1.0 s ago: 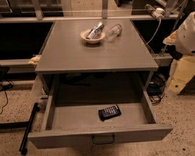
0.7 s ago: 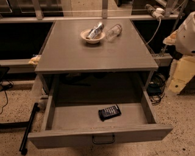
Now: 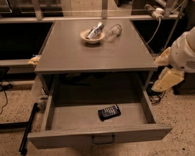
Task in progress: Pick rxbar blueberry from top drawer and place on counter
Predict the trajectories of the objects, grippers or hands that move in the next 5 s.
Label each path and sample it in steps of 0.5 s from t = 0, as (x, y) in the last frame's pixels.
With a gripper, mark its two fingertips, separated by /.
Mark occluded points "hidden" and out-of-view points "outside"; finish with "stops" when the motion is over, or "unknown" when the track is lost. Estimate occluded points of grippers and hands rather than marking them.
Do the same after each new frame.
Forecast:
robot gripper with yellow fingers: (155, 62)/(152, 89) (139, 77)/(138, 86) (127, 85)/(127, 87) (119, 92)/(119, 95) (111, 100)/(112, 103) (111, 102)/(112, 105) (112, 104)/(113, 107) (112, 104)/(113, 110) (112, 101)/(112, 116) (112, 93)/(116, 124) (112, 94)/(114, 124)

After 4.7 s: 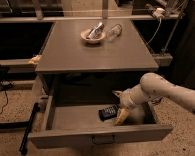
dark blue rxbar blueberry bar: (110, 113) (110, 113) (110, 113) (110, 113) (111, 112) (114, 101) (117, 90) (116, 77) (114, 66) (112, 57) (111, 53)
robot gripper with yellow fingers: (113, 92)/(116, 125) (112, 96)/(113, 124) (111, 99)/(112, 122) (111, 103)/(112, 119) (112, 105)/(113, 116) (116, 94)/(115, 105) (119, 83)/(118, 94) (119, 69)/(117, 81) (118, 58)/(116, 70) (116, 49)/(113, 60) (115, 46)/(112, 57)

